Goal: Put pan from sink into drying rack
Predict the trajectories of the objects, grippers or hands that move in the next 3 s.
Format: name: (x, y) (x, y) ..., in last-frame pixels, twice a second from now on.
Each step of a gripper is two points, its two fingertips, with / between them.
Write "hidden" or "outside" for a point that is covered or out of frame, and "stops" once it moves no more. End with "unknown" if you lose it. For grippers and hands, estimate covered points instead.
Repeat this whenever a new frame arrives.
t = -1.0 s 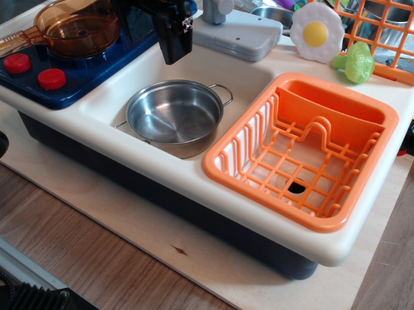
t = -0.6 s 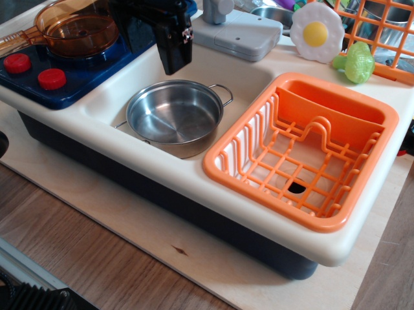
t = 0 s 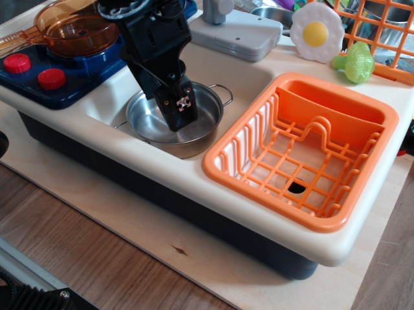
small steel pan with two handles: (175, 118) (175, 118) (175, 118) (178, 113) (179, 107) (176, 74) (183, 45)
black robot gripper: (185, 127)/(170, 105) (189, 140)/(173, 118) (194, 155)/(177, 131) (189, 154)/(180, 138) (185, 138)/(182, 129) (194, 99)/(190, 92) (230, 79)/(223, 72)

